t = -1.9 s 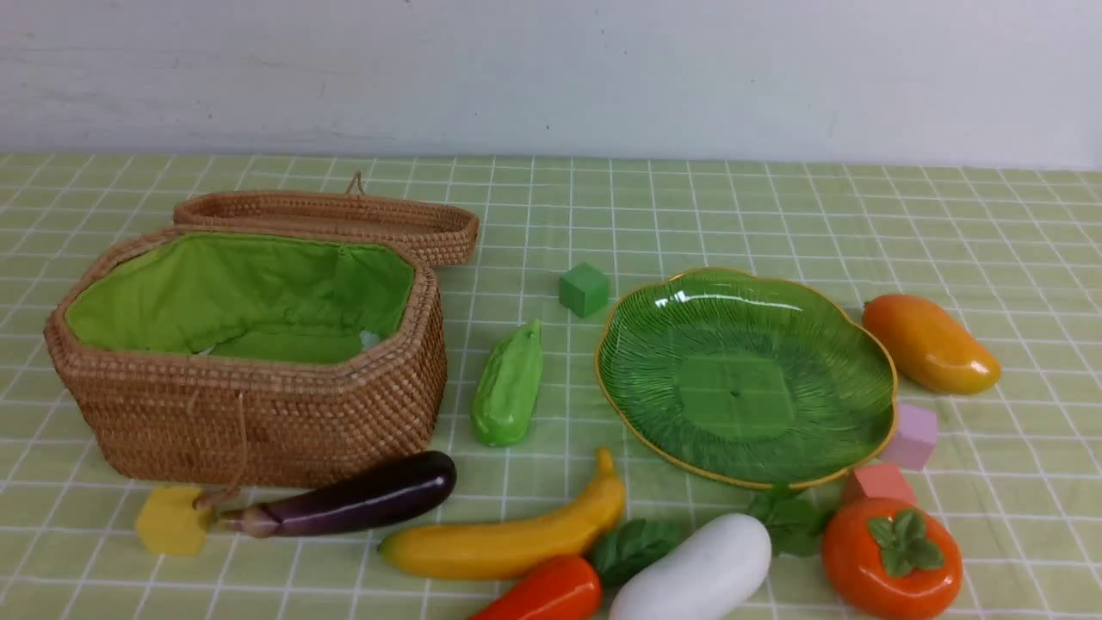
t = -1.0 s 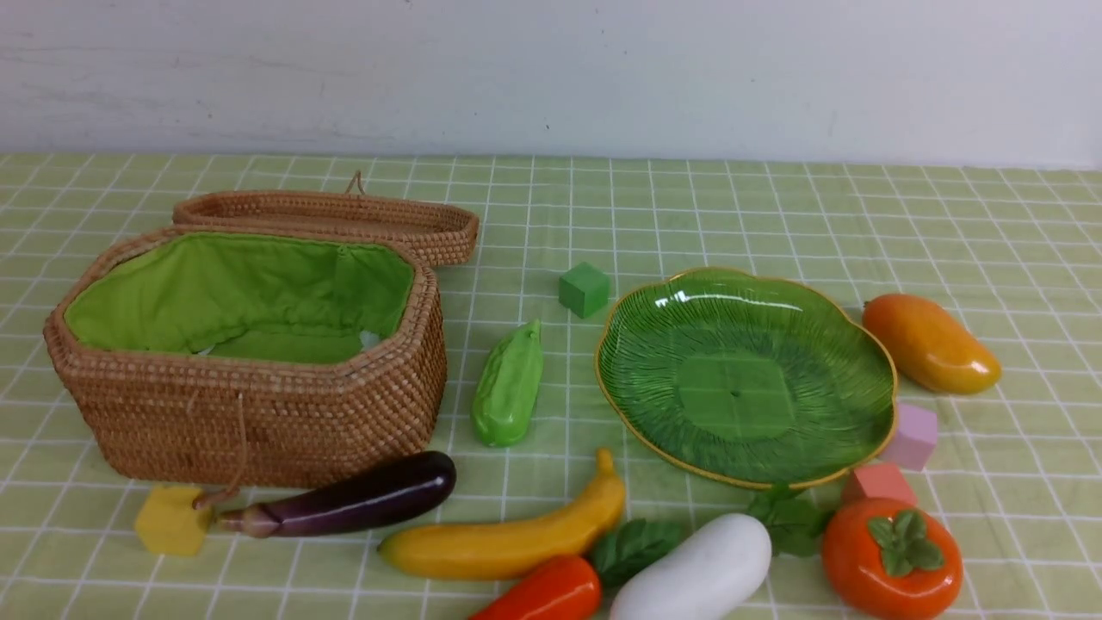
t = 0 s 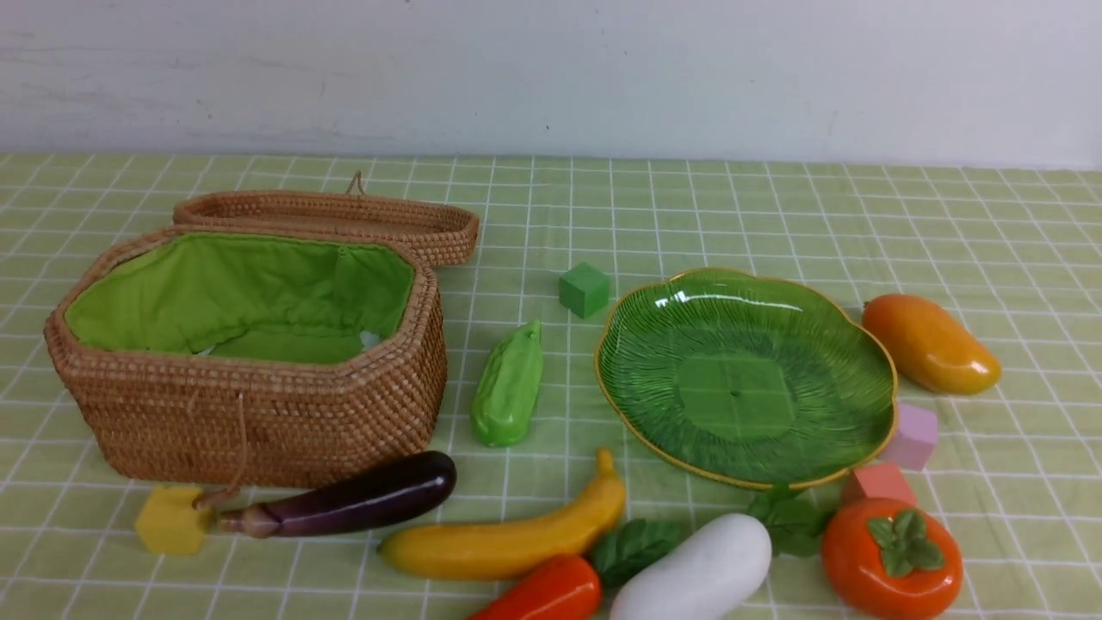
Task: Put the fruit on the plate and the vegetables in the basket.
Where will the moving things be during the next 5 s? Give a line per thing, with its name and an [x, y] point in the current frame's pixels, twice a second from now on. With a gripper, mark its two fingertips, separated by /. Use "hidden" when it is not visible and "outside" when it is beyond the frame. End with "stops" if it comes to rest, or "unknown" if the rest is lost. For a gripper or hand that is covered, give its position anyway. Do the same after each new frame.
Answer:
purple eggplant: [350, 501] [350, 501] [350, 501] [350, 501] [350, 501] [350, 493] [346, 495] [333, 488] [289, 316] [262, 212] hidden
robot's left gripper: outside [115, 489]/[115, 489] [320, 516]/[321, 517] [297, 496]/[334, 553] [309, 482]/[332, 546] [317, 496]/[328, 534] [294, 507]/[307, 545] [272, 530]/[286, 575] [221, 231]/[245, 273] [213, 238]/[228, 274] [216, 227]/[239, 279]

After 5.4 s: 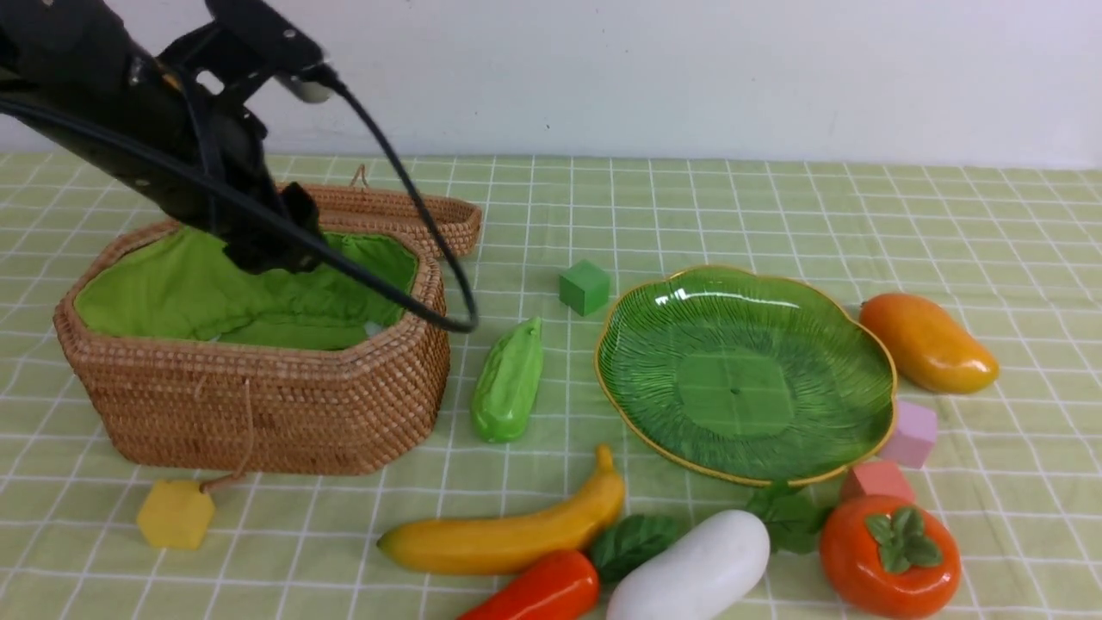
orange carrot with leaves: [561, 580] [561, 580] [561, 580] [567, 587] [563, 582] [441, 334] [341, 251] [271, 213] [308, 329] hidden [308, 329]
white radish with leaves: [699, 565] [699, 565] [699, 565] [699, 565] [727, 579] stops
robot's left gripper: [282, 219]/[329, 264] outside [472, 603]/outside outside outside [364, 360]/[387, 404] [188, 184]/[203, 225] [204, 190]/[222, 243] [287, 196]/[331, 255] [531, 533]/[532, 548] [527, 526]/[533, 592]

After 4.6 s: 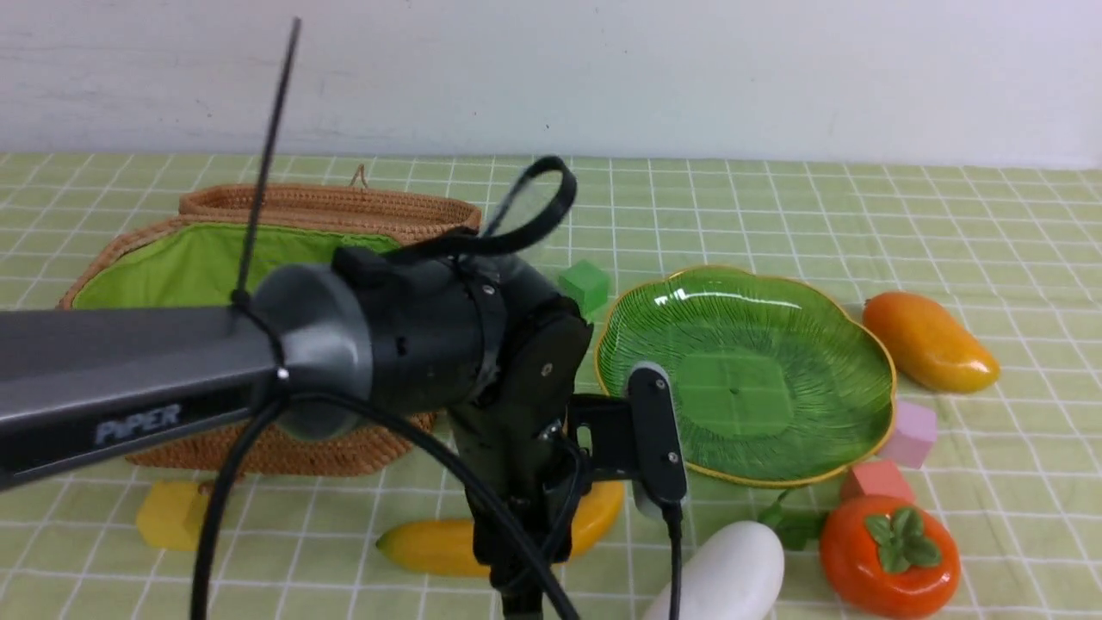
yellow banana: [517, 534] [520, 541] [525, 463] [744, 307] [761, 355] [776, 396] [787, 398] stops
green bitter gourd: hidden hidden hidden [508, 382] [508, 382] [508, 382] [508, 382] [508, 382] [462, 341] [386, 273] [309, 205]
robot's left gripper: [532, 524]/[533, 562] [524, 540]/[529, 590] [533, 465]/[543, 513] [752, 297]/[773, 335] [785, 330]/[805, 367] [750, 313]/[801, 376] [587, 309]/[592, 313] [488, 339]/[547, 374] [497, 367]/[544, 397] [494, 330]/[544, 361] [448, 129]/[505, 176]

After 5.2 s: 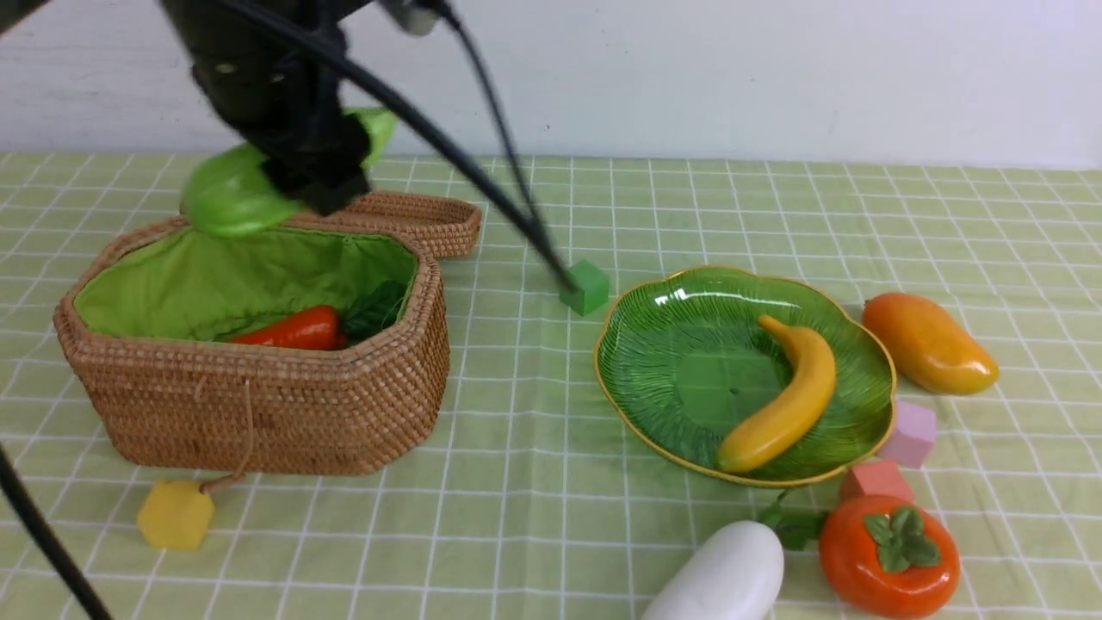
green bitter gourd: [279, 177] [240, 246] [202, 315] hidden hidden [186, 343] stops
orange persimmon: [889, 556] [889, 556] [889, 556] [889, 556] [889, 556] [889, 556] [889, 556] [879, 557] [855, 557] [879, 511] [737, 327]
robot's left gripper: [284, 151]/[327, 207] [211, 226]/[245, 273] [207, 196]/[265, 234] [404, 377]/[404, 377] [454, 454]/[454, 454] [277, 545]/[277, 545] [272, 527]/[272, 527] [272, 525]/[272, 525] [275, 530]/[275, 530] [281, 530]/[281, 530] [312, 476]/[312, 476]
robot's right gripper: outside outside outside outside [1056, 617]/[1074, 613] [869, 581]/[891, 578] [971, 497]/[1063, 497] [864, 564]/[950, 576] [821, 590]/[888, 600] [861, 505]/[936, 516] [712, 346]/[770, 351]

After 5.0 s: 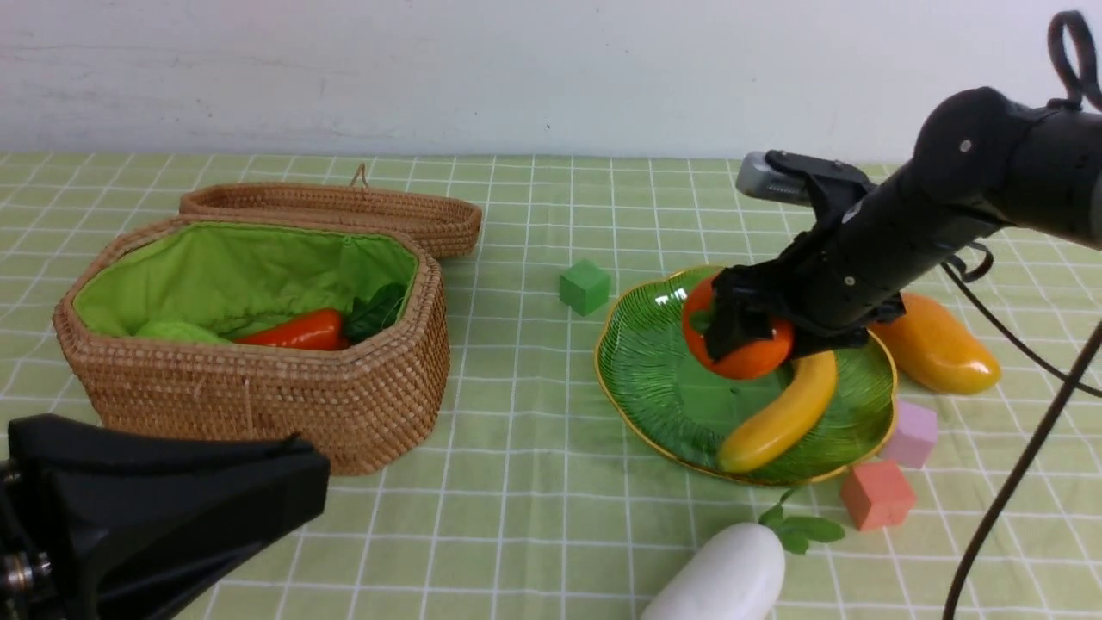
orange persimmon: [737, 327] [689, 327] [711, 319] [733, 310] stops
orange-yellow mango: [928, 343] [928, 343] [927, 335] [925, 328] [915, 324] [912, 320] [910, 310] [906, 314] [906, 278] [820, 257] [690, 340]
robot's left gripper: [312, 476]/[312, 476] [313, 475]/[313, 475] [317, 464]/[317, 464] [317, 463]/[317, 463] [320, 458]/[320, 458] [320, 458]/[320, 458] [320, 457]/[320, 457] [320, 456]/[320, 456] [317, 456]/[317, 456] [201, 401]/[201, 401] [210, 383]/[210, 383]
robot's right gripper: [712, 346]/[770, 351] [772, 326]/[844, 314] [962, 325]/[1022, 313] [930, 361]/[994, 340] [911, 384]/[971, 364] [947, 351]/[1009, 324] [907, 355]/[958, 321] [892, 354]/[933, 330] [909, 317]/[956, 299] [739, 332]/[786, 315] [672, 358]/[730, 333]

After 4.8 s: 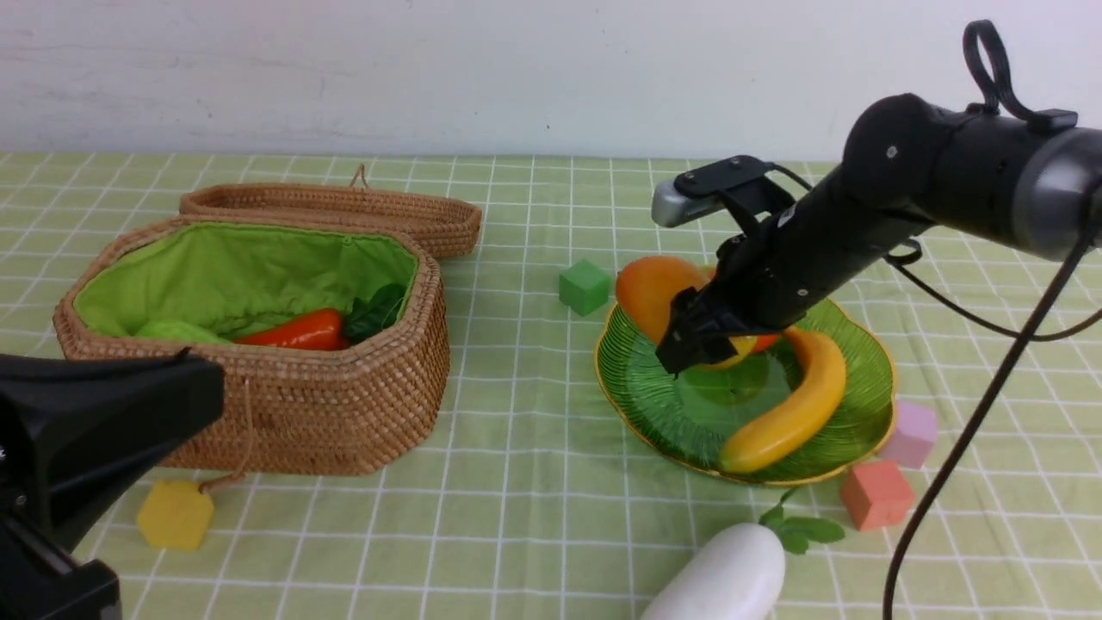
orange-yellow mango: [685, 312] [696, 368] stops
white radish with leaves: [721, 579] [721, 579] [721, 579] [721, 579] [721, 579] [715, 580] [709, 582] [672, 568] [553, 344] [353, 240] [230, 223]
robot's left gripper: [207, 383]/[207, 383] [213, 380]/[213, 380] [217, 377]/[218, 377] [227, 392]/[227, 392] [268, 471]/[268, 471] [300, 529]/[300, 530] [304, 540]/[305, 540] [305, 540]/[305, 542] [228, 447]/[228, 447] outside outside
robot's right gripper: [666, 358]/[713, 335] [704, 373]/[768, 344] [785, 348]/[797, 346] [711, 570]/[780, 561] [662, 610]/[761, 610] [668, 617]/outside outside outside [572, 481]/[653, 445] [280, 207]/[341, 152] [247, 281]/[294, 225]

